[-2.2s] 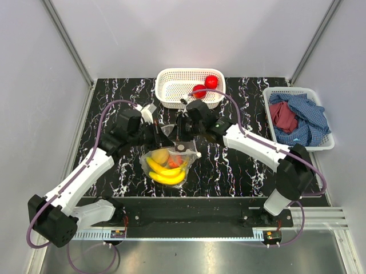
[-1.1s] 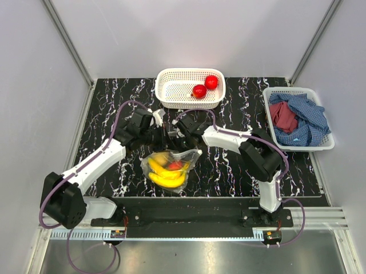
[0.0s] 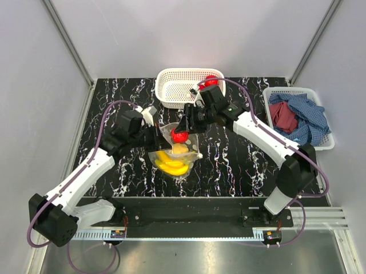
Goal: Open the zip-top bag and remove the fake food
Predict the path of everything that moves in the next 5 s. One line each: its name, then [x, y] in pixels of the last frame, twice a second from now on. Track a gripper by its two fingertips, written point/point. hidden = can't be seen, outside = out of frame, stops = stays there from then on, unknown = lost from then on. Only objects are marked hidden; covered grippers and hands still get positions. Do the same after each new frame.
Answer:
round yellow-orange fruit: [180, 150] [180, 150] [181, 151] [181, 150] [181, 151] [179, 151] [177, 150] [175, 150] [172, 151] stops
bright red fruit: [180, 135] [191, 107] [211, 93] [210, 92] hidden hidden [211, 94] stops
robot's left gripper: [171, 146]/[171, 146] [171, 149]/[171, 149] [170, 153]/[170, 153] [172, 151]/[172, 151] [176, 145]/[176, 145] [178, 143]/[178, 143] [182, 142]/[182, 142] [184, 144]/[184, 144] [184, 147]/[184, 147] [179, 144]/[179, 144] [178, 143]/[178, 143]
robot's right gripper: [177, 132]/[185, 133] [185, 92]/[194, 93] [208, 89]/[216, 91] [205, 82]/[221, 86] [195, 113]/[211, 116] [185, 134]/[192, 134] [178, 148]/[189, 148] [174, 150]/[188, 151] [173, 145]/[181, 146] [180, 139]/[182, 139] [180, 143]/[185, 144]

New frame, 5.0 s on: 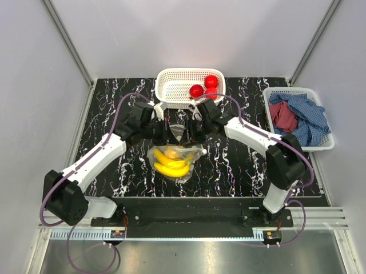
clear polka-dot zip-top bag: [175, 155] [176, 160] [176, 165] [178, 166] [179, 163] stops
yellow banana bunch: [172, 164] [173, 168] [174, 174] stops
round yellow-orange fruit: [172, 153] [174, 155] [176, 161] [178, 161] [183, 153] [189, 133] [192, 110] [190, 90] [186, 97] stops
robot's left gripper: [179, 143]/[179, 143] [188, 144]/[188, 144] [190, 146]/[190, 146] [187, 143]/[187, 143] [182, 141]/[182, 141] [176, 148]/[176, 148] [174, 151]/[174, 151] [171, 155]/[171, 155] [170, 157]/[170, 157] [171, 152]/[171, 152] [176, 148]/[176, 148]
robot's right gripper: [179, 145]/[185, 146] [172, 147]/[184, 153] [171, 154]/[185, 161] [174, 155]/[183, 158] [178, 145]/[188, 146] [181, 133]/[191, 131] [193, 85]/[203, 85] [185, 80]/[195, 81] [182, 90]/[192, 92] [184, 92]/[199, 95] [183, 128]/[193, 128]

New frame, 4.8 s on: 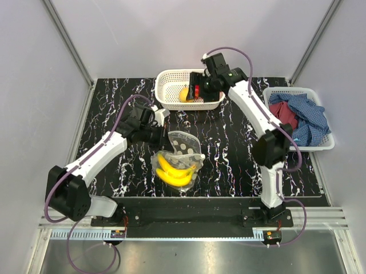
clear polka-dot zip-top bag: [178, 161] [178, 162] [178, 159] [178, 156] [177, 156] [177, 161] [178, 164] [176, 166] [175, 163] [172, 160] [170, 156]
yellow banana bunch: [175, 172] [175, 172] [173, 168] [171, 164] [170, 164] [170, 167] [170, 168] [167, 170] [168, 166] [167, 162] [166, 160]
robot's left gripper: [173, 150]/[173, 150] [177, 145]/[177, 145] [179, 138]/[179, 138] [180, 130]/[180, 130] [181, 132]/[181, 132] [175, 143]/[175, 143] [173, 148]/[173, 148] [173, 150]/[173, 150] [173, 151]/[173, 151] [171, 146]/[171, 146] [164, 138]/[164, 138]
robot's right gripper: [187, 99]/[203, 101] [181, 147]/[188, 147] [183, 155]/[189, 154] [185, 164]/[192, 163] [184, 168]/[193, 166] [182, 168]/[192, 166] [185, 173]/[193, 172] [182, 181]/[191, 178] [180, 174]/[183, 173] [182, 171]/[182, 171] [176, 164]/[176, 164]

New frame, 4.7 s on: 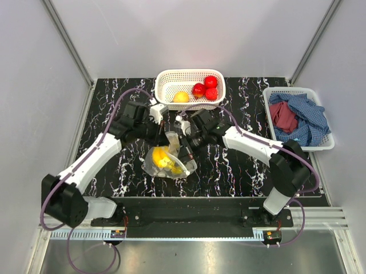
clear polka-dot zip-top bag: [170, 158] [169, 155] [170, 158] [171, 162] [173, 158] [176, 151] [178, 148] [181, 145] [177, 148] [175, 150] [177, 154]
yellow banana bunch: [166, 160] [165, 159] [168, 161] [170, 163] [175, 160] [174, 153] [172, 144] [170, 129] [169, 107] [171, 81] [176, 81]
robot's left gripper: [169, 143]/[169, 143] [165, 138]/[165, 138] [167, 144]/[167, 144] [164, 146]/[164, 146] [155, 146]/[155, 146] [159, 142]/[159, 142] [162, 145]/[162, 145] [167, 146]/[167, 146] [161, 152]/[161, 152] [160, 154]/[160, 154] [160, 157]/[160, 157]
robot's right gripper: [177, 165]/[177, 165] [178, 164]/[178, 164] [179, 160]/[179, 160] [184, 170]/[184, 170] [188, 164]/[188, 164] [187, 158]/[187, 158] [184, 149]/[184, 149] [180, 136]/[180, 136] [179, 119]/[179, 119] [176, 83]/[176, 83] [177, 87]/[177, 87]

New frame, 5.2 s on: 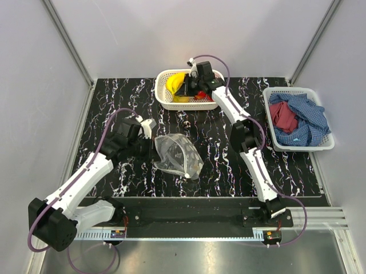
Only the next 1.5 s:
clear polka-dot zip-top bag: [177, 156] [174, 156] [165, 147] [175, 149]
robot's left gripper: [160, 159]/[160, 159] [154, 158]/[154, 158] [138, 146]/[145, 145] [119, 150]/[136, 140]
robot's right gripper: [177, 95]/[177, 95] [169, 95]/[180, 97] [177, 87]/[192, 90] [197, 120]/[215, 125]

